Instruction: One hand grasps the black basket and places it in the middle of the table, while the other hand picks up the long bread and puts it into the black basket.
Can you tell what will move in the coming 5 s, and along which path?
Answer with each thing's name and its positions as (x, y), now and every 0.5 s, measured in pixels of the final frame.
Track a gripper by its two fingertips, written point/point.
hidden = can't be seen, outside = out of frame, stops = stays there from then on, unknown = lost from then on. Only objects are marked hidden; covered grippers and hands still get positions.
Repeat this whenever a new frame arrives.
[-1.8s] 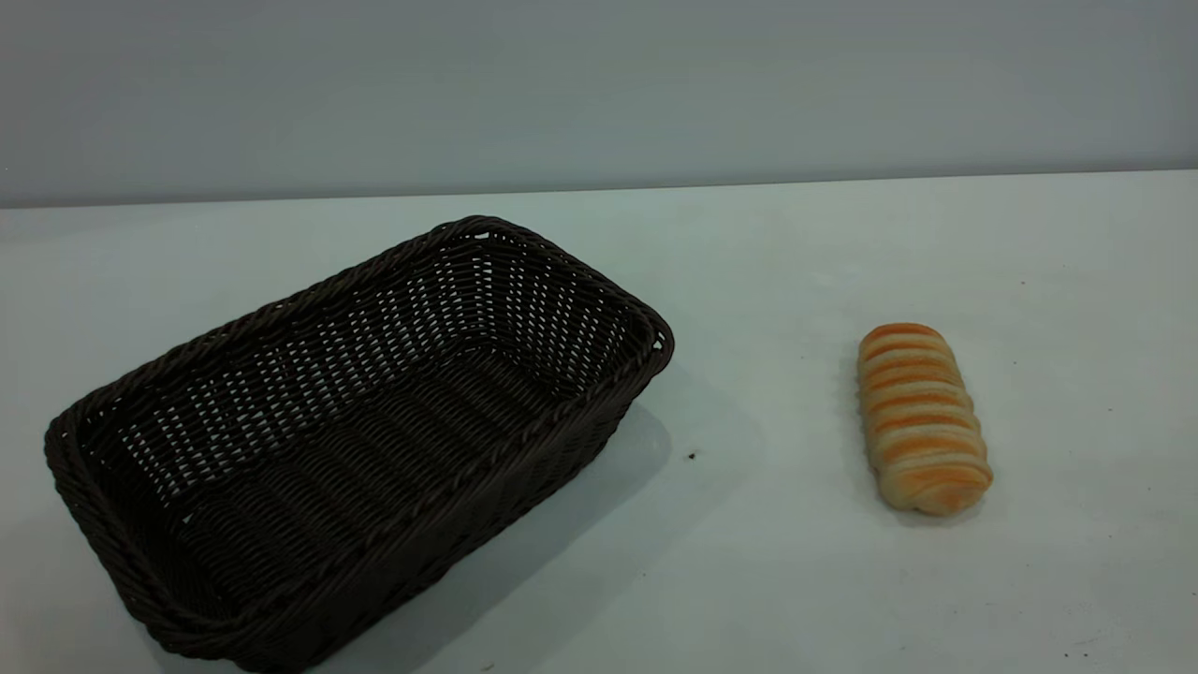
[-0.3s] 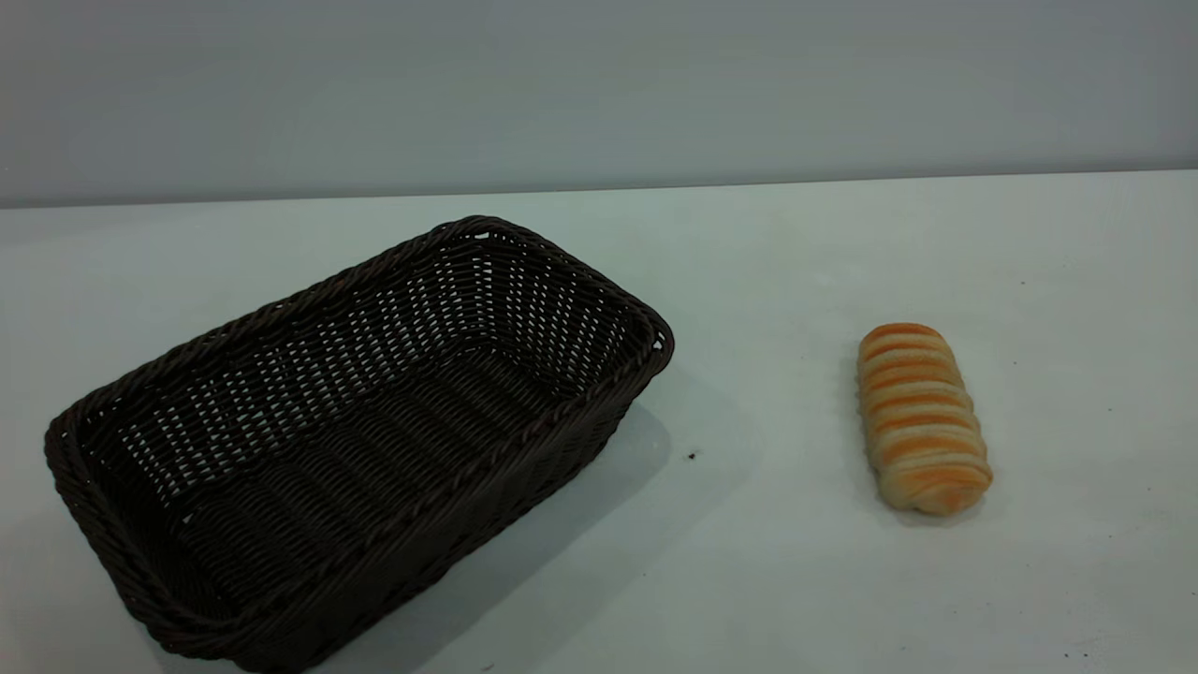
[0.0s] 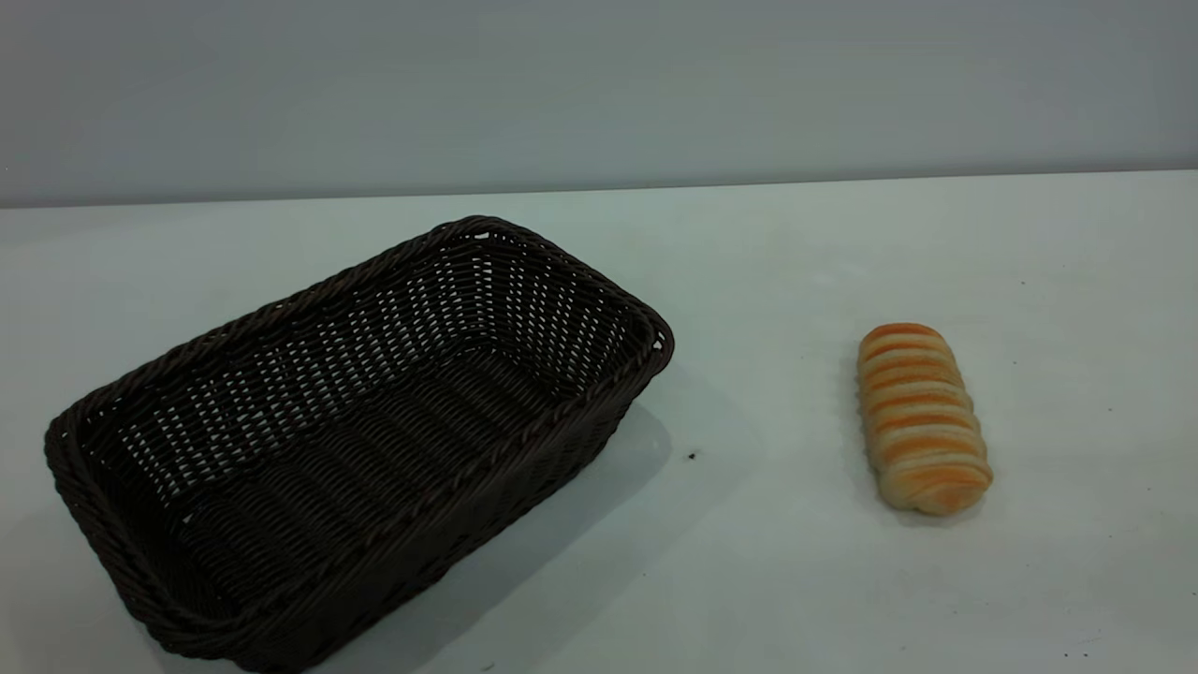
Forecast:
black wicker basket: (359, 440) (359, 440) (359, 440) (359, 440) (359, 440) (401, 445) (447, 375) (480, 351) (512, 368) (544, 385) (563, 382)
robot's left gripper: outside outside outside outside/(101, 453) (57, 530)/(152, 469) (159, 586)/(215, 549) (207, 496)/(227, 483) (242, 393)/(262, 386) (344, 437)/(363, 432) (314, 420)/(374, 396) (298, 296)/(378, 259)

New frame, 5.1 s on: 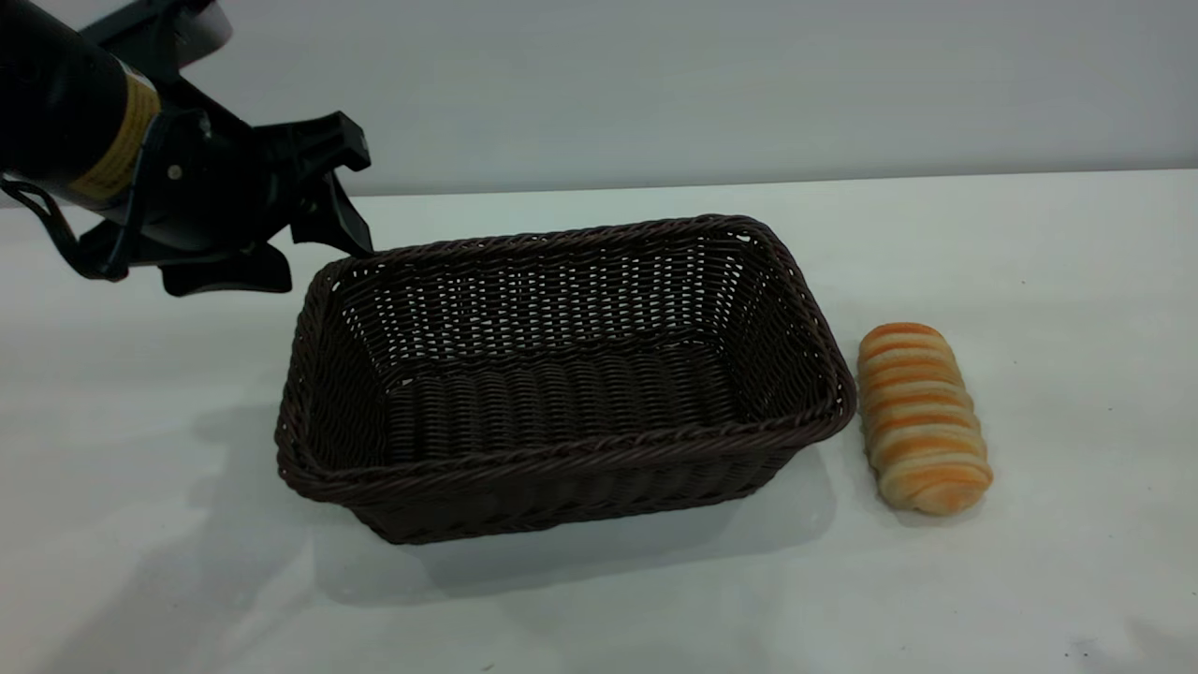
long striped bread: (923, 419) (923, 419) (923, 419) (923, 419) (923, 419) (923, 419) (920, 420) (916, 415) (927, 387) (933, 332) (908, 206)
robot's left gripper: (294, 281)/(374, 245) (253, 347)/(338, 319) (188, 72)/(279, 36) outside outside stops
robot's right gripper: outside outside outside outside (1025, 222)/(1064, 226) (985, 384)/(1021, 371) (962, 444)/(994, 430) (917, 478)/(947, 469) (934, 480)/(938, 479) (970, 359)/(974, 357) (973, 218)/(977, 216)

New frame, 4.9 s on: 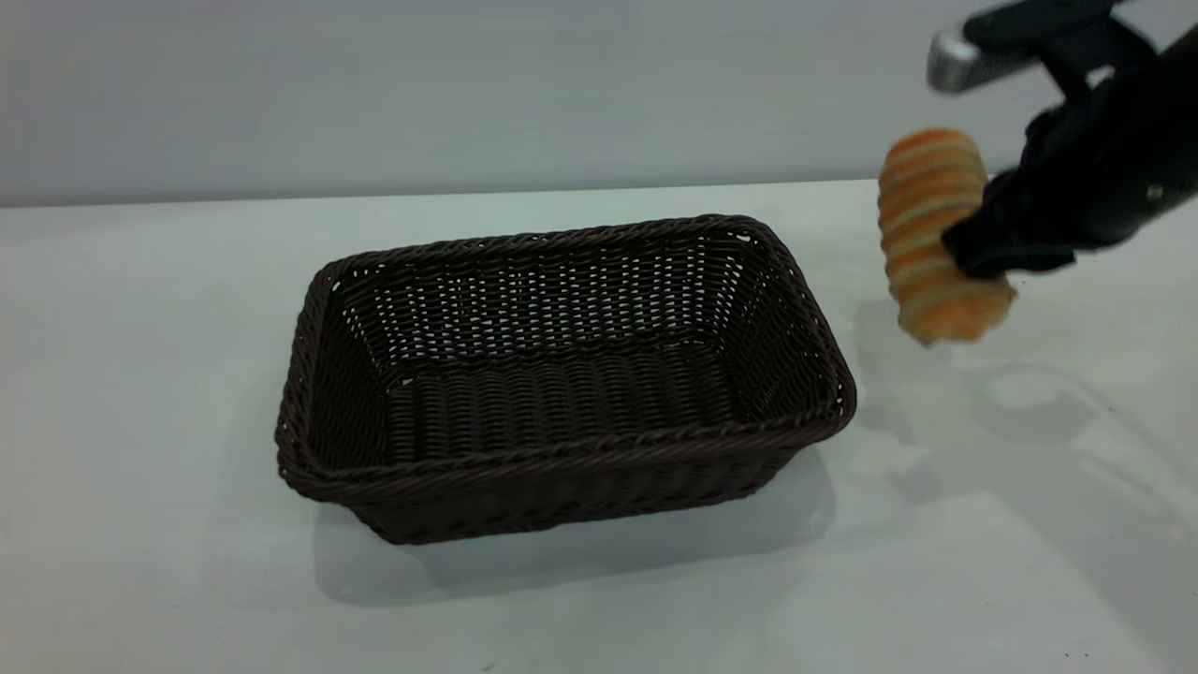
long striped bread: (943, 236) (800, 121) (731, 251) (665, 376) stops
robot's right gripper: (979, 260)/(983, 258) (823, 152)/(827, 150) (665, 262)/(669, 261) (653, 265)/(705, 235) outside outside outside outside outside outside outside

